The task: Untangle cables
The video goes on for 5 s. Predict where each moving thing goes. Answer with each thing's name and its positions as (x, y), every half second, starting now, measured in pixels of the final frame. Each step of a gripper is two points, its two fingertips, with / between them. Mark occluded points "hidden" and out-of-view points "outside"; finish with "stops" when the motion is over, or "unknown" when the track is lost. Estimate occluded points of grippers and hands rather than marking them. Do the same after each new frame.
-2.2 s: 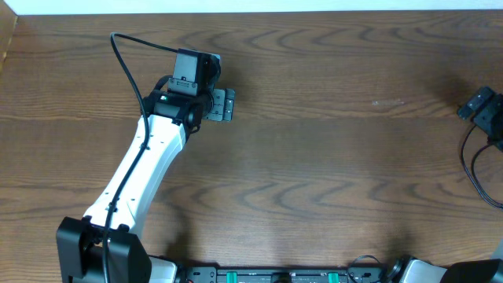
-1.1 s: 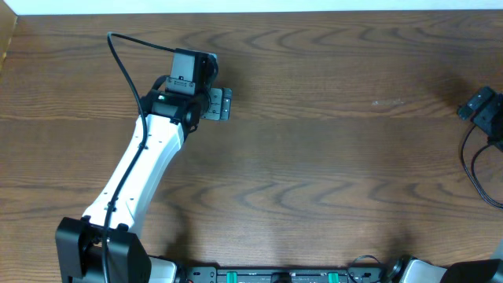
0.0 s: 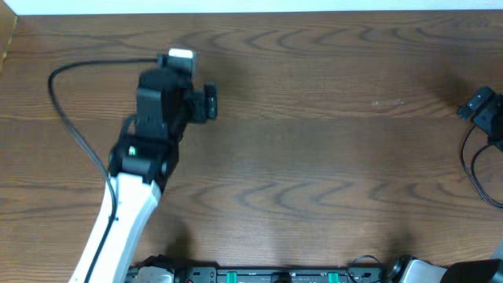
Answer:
left gripper: (170, 83)/(211, 85) (153, 114)/(200, 116) (145, 139)/(190, 139) (148, 150)/(191, 150) (149, 157)/(191, 158) stops
right gripper: (461, 108)/(494, 140) (461, 108)/(494, 140) (461, 108)/(494, 140) (461, 108)/(494, 140) (461, 108)/(494, 140) (461, 108)/(494, 140) (461, 108)/(494, 140) (461, 108)/(494, 140) (461, 108)/(494, 140) (461, 108)/(494, 140) (467, 91)/(499, 124)

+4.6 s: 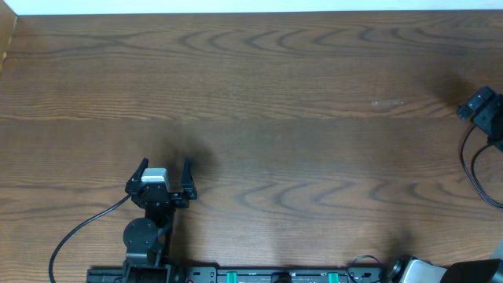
right gripper: (461, 108)/(494, 140) (469, 87)/(501, 119) (433, 119)/(471, 140) (409, 143)/(451, 158) (406, 148)/(450, 161) (403, 151)/(450, 161) stops

